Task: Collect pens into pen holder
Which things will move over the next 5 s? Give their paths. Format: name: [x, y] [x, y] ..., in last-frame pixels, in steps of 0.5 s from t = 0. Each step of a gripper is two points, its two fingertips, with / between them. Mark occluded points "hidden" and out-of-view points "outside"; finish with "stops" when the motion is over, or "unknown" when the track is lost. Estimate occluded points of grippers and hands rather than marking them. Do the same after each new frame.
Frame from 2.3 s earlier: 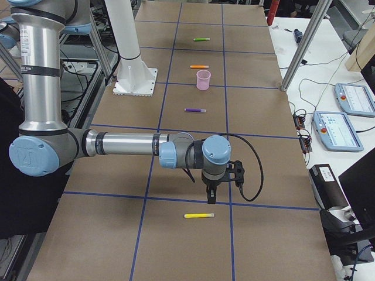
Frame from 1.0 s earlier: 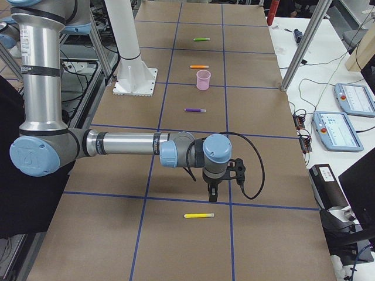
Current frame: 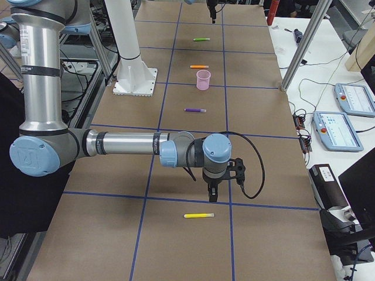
robot's left gripper: [212, 17]/[213, 22] [210, 30]/[211, 36] [208, 35]/[209, 41] [206, 35]/[207, 41] stops
robot's right gripper: [211, 176]/[212, 197] [211, 175]/[212, 196] [211, 175]/[212, 196] [212, 175]/[213, 196] [212, 175]/[213, 196] [212, 175]/[213, 196] [212, 175]/[213, 196] [213, 175]/[214, 196] [213, 175]/[214, 196] [213, 175]/[214, 196] [218, 172]/[220, 193]

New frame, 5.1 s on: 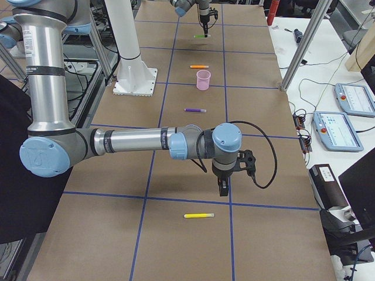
green pen: [202, 36] [211, 29] [222, 25] [224, 33] [224, 43] [224, 46] [223, 49] stops
robot's left gripper: [205, 37]/[205, 38] [215, 29]/[215, 30] [227, 23]/[227, 24] [231, 29]/[231, 29] [229, 43]/[229, 44] [227, 48]/[227, 48] stops
robot's right gripper: [219, 171]/[221, 192] [216, 181]/[218, 202] [218, 195]/[220, 217] [216, 196]/[218, 217] [213, 197]/[216, 218] [211, 202]/[215, 222] [208, 202]/[211, 222] [204, 204]/[207, 222] [202, 207]/[204, 222] [202, 211]/[203, 220] [202, 214]/[203, 218]

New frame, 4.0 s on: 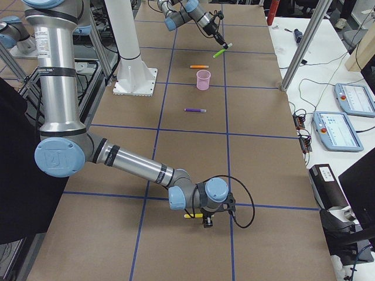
green pen: [223, 50] [223, 50] [223, 50] [222, 52] [218, 56] [214, 61] [211, 64] [209, 68] [208, 70] [207, 72] [206, 74]
yellow pen: [199, 215] [200, 215] [201, 215] [203, 212] [211, 202] [218, 192] [221, 185] [222, 182] [223, 182] [223, 181] [227, 177]
robot's left gripper: [227, 48]/[227, 49] [227, 48]/[227, 49] [227, 49]/[227, 49] [227, 48]/[227, 49] [220, 55]/[220, 55] [217, 59]/[217, 60] [215, 62]/[215, 63] [212, 66]/[212, 67] [211, 68]/[210, 69] [211, 69]/[210, 70] [212, 72]/[211, 73]
robot's right gripper: [202, 207]/[204, 222] [202, 210]/[203, 221] [202, 214]/[203, 218] [206, 210]/[206, 214] [216, 196]/[217, 199] [222, 188]/[223, 191] [224, 182]/[225, 185] [224, 179]/[225, 183] stops

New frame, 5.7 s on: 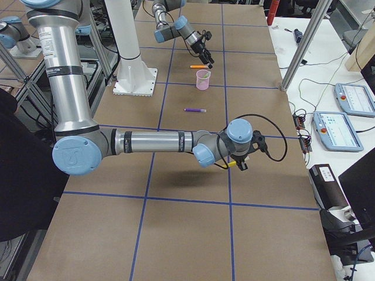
yellow pen: [237, 162] [248, 130] [245, 113] [240, 98] [236, 84] [230, 80] [224, 76] [219, 73] [218, 73] stops
robot's left gripper: [214, 63]/[213, 67] [217, 53]/[218, 58] [209, 52]/[210, 59] [203, 58]/[204, 65] [204, 63]/[205, 70] [204, 64]/[205, 70] [204, 64]/[205, 70] [204, 65]/[205, 70] [204, 66]/[205, 71] stops
robot's right gripper: [239, 156]/[241, 159] [251, 126]/[253, 128] [249, 103]/[251, 106] [243, 90]/[245, 92] [237, 82]/[239, 84] [231, 78]/[233, 80] [225, 73]/[227, 75] [221, 69]/[223, 71] [219, 68]/[221, 70] stops

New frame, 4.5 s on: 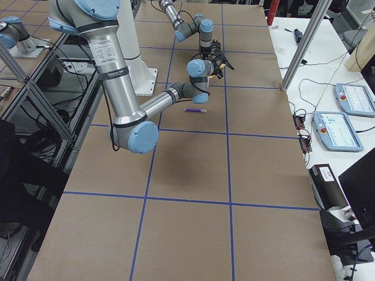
yellow pen: [217, 72] [216, 71] [216, 69] [213, 67] [210, 66] [207, 69] [206, 72] [205, 75] [204, 77] hidden hidden
orange pen: hidden hidden hidden hidden [208, 48] [209, 47] [211, 46] [213, 46] [217, 44] [221, 42] [222, 43]
robot's left gripper: [204, 66]/[205, 70] [204, 68]/[204, 69] [207, 59]/[207, 61] [213, 50]/[213, 51] [214, 49]/[214, 50] [214, 49]/[214, 50] [214, 49]/[214, 50] [216, 47]/[216, 49] [223, 45]/[222, 46] [230, 41]/[229, 42] [225, 47]/[224, 48]
robot's right gripper: [219, 67]/[221, 69] [219, 66]/[221, 68] [219, 63]/[221, 65] [214, 59]/[215, 61] [213, 62]/[214, 64] [209, 65]/[210, 67] [206, 66]/[207, 68] [204, 61]/[211, 69] [212, 61]/[220, 71] [220, 71]/[228, 83] [219, 82]/[221, 97]

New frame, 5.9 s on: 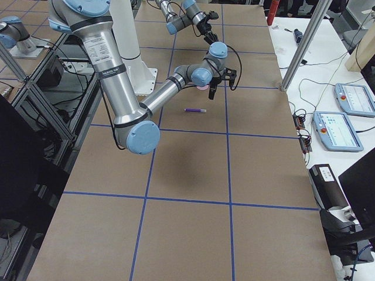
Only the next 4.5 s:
robot's right gripper: [215, 86]/[212, 99] [207, 92]/[204, 103] [204, 99]/[203, 110] [200, 102]/[199, 113] [198, 106]/[198, 115] stops

